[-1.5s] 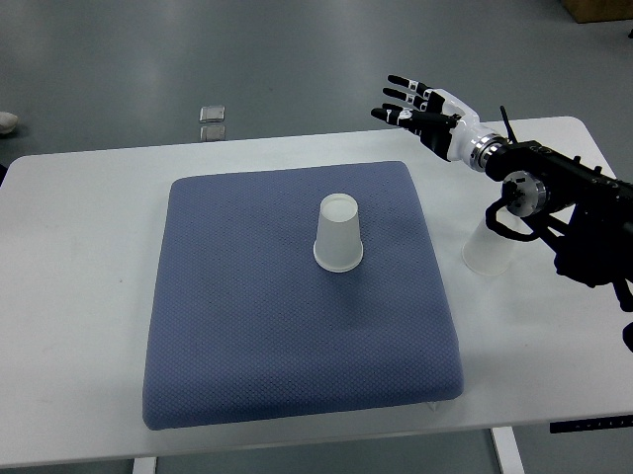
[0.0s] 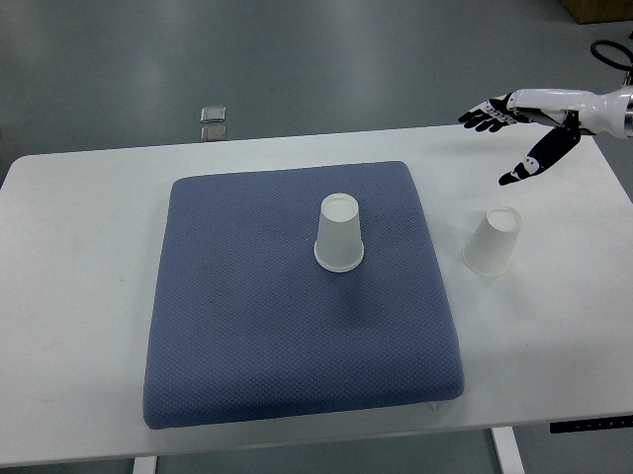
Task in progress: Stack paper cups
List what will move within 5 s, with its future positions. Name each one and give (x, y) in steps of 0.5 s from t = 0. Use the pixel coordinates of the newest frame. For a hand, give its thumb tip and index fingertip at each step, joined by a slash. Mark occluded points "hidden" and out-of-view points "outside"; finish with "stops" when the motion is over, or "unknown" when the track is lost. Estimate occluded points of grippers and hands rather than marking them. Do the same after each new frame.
white paper cup: (492, 242) (492, 242) (492, 242) (485, 239) (476, 242) (480, 218) (443, 150) (369, 152) (350, 178) (340, 213) (338, 229)
five-fingered robot hand: (500, 183)/(459, 120) (512, 230)/(470, 176) (512, 247)/(477, 197) (504, 242)/(478, 210) (497, 244)/(469, 213) (499, 219)/(473, 190) (464, 151)/(436, 120) (392, 151)/(359, 121) (372, 176)/(338, 149) (376, 186)/(335, 151) (375, 170)/(359, 133)

